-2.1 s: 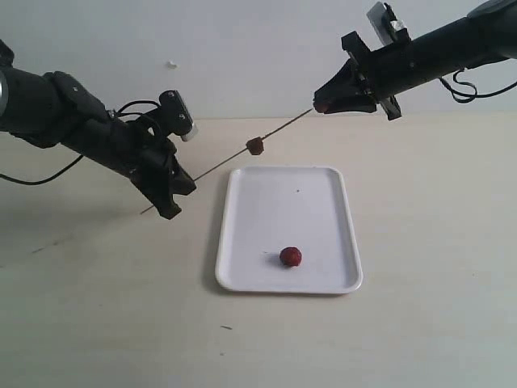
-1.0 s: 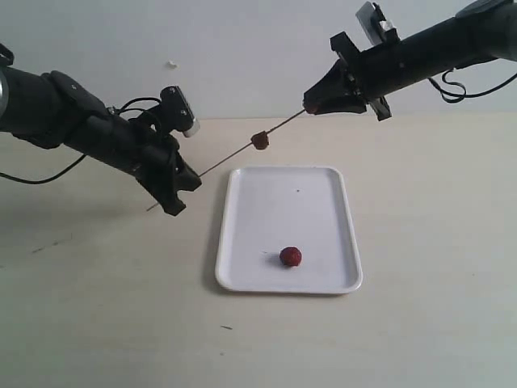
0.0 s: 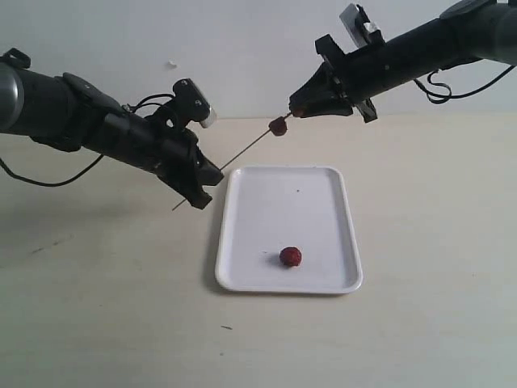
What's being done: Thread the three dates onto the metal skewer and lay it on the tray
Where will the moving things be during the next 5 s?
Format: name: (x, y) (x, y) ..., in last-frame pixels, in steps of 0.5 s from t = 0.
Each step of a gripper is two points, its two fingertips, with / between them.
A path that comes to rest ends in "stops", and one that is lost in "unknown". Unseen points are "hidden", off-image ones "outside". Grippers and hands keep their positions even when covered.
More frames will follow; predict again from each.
thin metal skewer: (249, 149) (244, 143) (229, 128) (199, 117) (163, 113) (158, 112) (160, 112) (161, 112) (162, 112) (165, 113) (183, 145)
dark red date: (278, 126) (274, 118) (253, 102) (217, 89) (178, 80) (173, 79) (174, 79) (175, 79) (176, 78) (179, 80) (206, 110)
dark red date: (297, 110) (290, 101) (265, 82) (226, 68) (183, 60) (178, 59) (179, 58) (180, 58) (181, 58) (184, 59) (214, 90)
dark red date: (291, 257) (291, 257) (291, 257) (291, 257) (291, 257) (291, 257) (291, 257) (291, 258) (291, 259) (293, 248) (338, 182)
robot's left gripper: (220, 177)/(220, 178) (221, 173)/(222, 174) (211, 163)/(212, 164) (179, 142)/(181, 142) (154, 146)/(156, 146) (154, 149)/(155, 149) (155, 148)/(156, 148) (155, 148)/(156, 148) (157, 148)/(158, 148) (160, 150)/(161, 150) (173, 172)/(173, 172)
robot's right gripper: (289, 105)/(298, 115) (282, 98)/(301, 120) (296, 79)/(318, 100) (329, 102)/(364, 99) (283, 212)/(326, 207) (271, 247)/(317, 245) (269, 246)/(313, 248) (265, 261)/(307, 263) (276, 264)/(300, 265) (281, 253)/(302, 254) (330, 179)/(349, 183)

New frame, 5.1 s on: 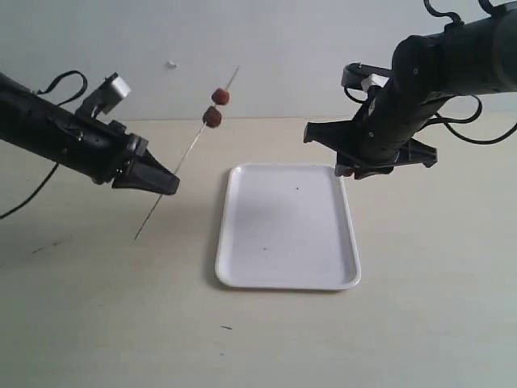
thin metal skewer: (187, 153) (215, 177) (243, 201) (266, 218) (270, 209) (274, 198) (277, 189) (280, 182) (280, 179) (273, 190) (269, 197)
dark red date: (212, 117) (242, 141) (272, 164) (296, 181) (296, 172) (298, 161) (299, 156) (299, 152) (297, 149) (291, 160) (282, 166)
dark red date: (221, 97) (252, 120) (283, 143) (308, 160) (307, 150) (308, 140) (308, 137) (306, 136) (304, 133) (298, 144) (286, 151)
dark red date: (347, 169) (344, 153) (340, 138) (335, 125) (326, 124) (318, 124) (316, 124) (317, 122) (317, 116) (310, 126) (295, 134)
robot's left gripper: (177, 189)/(178, 189) (237, 270)/(238, 271) (247, 260)/(248, 260) (249, 255)/(251, 255) (254, 247)/(255, 247) (259, 236)/(260, 236) (263, 226)/(264, 226) (265, 220)/(266, 220) (266, 218)/(267, 218) (264, 224)/(264, 224) (271, 227)/(272, 227)
robot's right gripper: (336, 172)/(355, 176) (321, 133)/(339, 137) (316, 128)/(334, 133) (324, 128)/(342, 134) (316, 127)/(333, 134) (304, 127)/(320, 135) (302, 129)/(319, 137) (297, 127)/(324, 140) (297, 116)/(326, 129) (309, 103)/(341, 112) (351, 56)/(351, 56)

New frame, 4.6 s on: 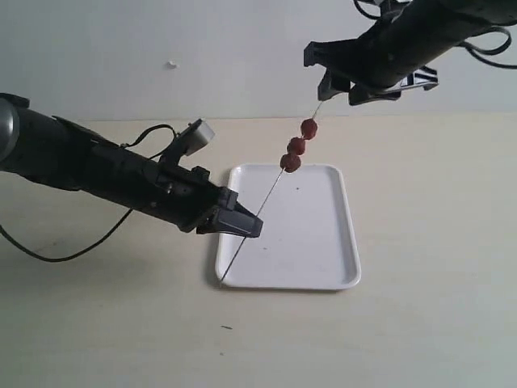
thin metal skewer: (271, 192) (269, 198) (266, 203) (267, 209) (279, 218) (286, 223) (293, 226) stops
dark red date: (290, 162) (280, 167) (270, 171) (269, 178) (285, 189) (293, 195) (301, 200) stops
dark red date: (296, 146) (284, 152) (272, 158) (270, 165) (287, 176) (295, 183) (303, 189) stops
dark red date: (309, 129) (291, 135) (274, 142) (271, 150) (289, 162) (298, 170) (305, 179) stops
robot's left gripper: (261, 230)/(262, 230) (271, 228)/(272, 228) (265, 227)/(266, 227) (272, 237)/(273, 236) (281, 246)/(282, 246) (285, 254)/(290, 253) (273, 253)/(298, 245) (265, 255)/(304, 243) (274, 251)/(295, 245) (279, 246)/(293, 243) (284, 245)/(288, 244)
robot's right gripper: (317, 94)/(349, 100) (355, 63)/(356, 63) (396, 35)/(397, 35) (392, 32)/(392, 32) (387, 35)/(387, 35) stops

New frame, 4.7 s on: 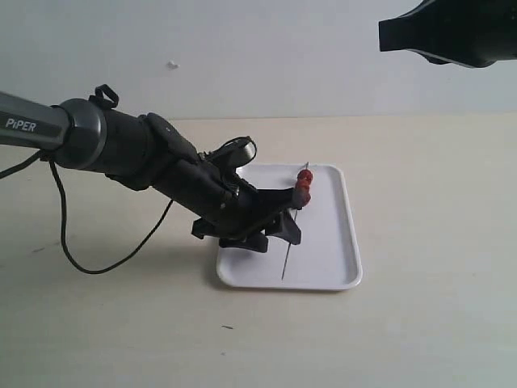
thin metal skewer: (295, 221) (296, 225) (296, 230) stops
robot's left gripper: (270, 249)/(303, 240) (277, 247)/(295, 242) (271, 226)/(288, 222) (122, 141)/(123, 141) outside outside outside outside outside outside outside
robot's right gripper: (385, 36)/(386, 36) (385, 36)/(386, 36) (385, 36)/(385, 36) outside outside outside stops

